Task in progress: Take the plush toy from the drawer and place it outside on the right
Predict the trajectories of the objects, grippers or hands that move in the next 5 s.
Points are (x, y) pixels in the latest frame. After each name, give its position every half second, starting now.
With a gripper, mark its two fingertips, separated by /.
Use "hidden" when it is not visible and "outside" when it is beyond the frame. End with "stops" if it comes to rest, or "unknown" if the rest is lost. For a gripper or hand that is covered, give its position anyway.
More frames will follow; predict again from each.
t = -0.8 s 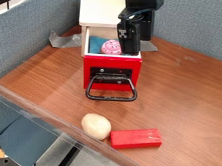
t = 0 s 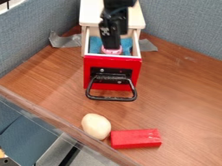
pink plush cupcake: (112, 50) (112, 50) (112, 50) (112, 50) (112, 50) (112, 50) (112, 50) (112, 50) (112, 51) (112, 51) (122, 52)
black robot gripper: (112, 48)/(121, 34) (121, 46)/(122, 32) (131, 44)/(124, 31) (127, 37)/(118, 24) (120, 38)/(110, 25) (118, 44)/(109, 31) (117, 49)/(108, 35) (117, 53)/(108, 40) (115, 55)/(107, 43) (114, 56)/(107, 45) (124, 56)/(118, 46)

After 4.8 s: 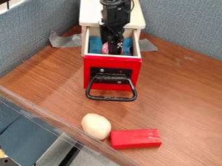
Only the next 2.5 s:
pink plush cupcake: (112, 51) (136, 53) (159, 55) (170, 77) (169, 88) (167, 93)
black robot gripper: (115, 55)/(108, 46) (138, 57)/(132, 47) (161, 59)/(156, 48) (172, 82)/(167, 69) (171, 94)/(166, 81) (169, 100)/(165, 87)

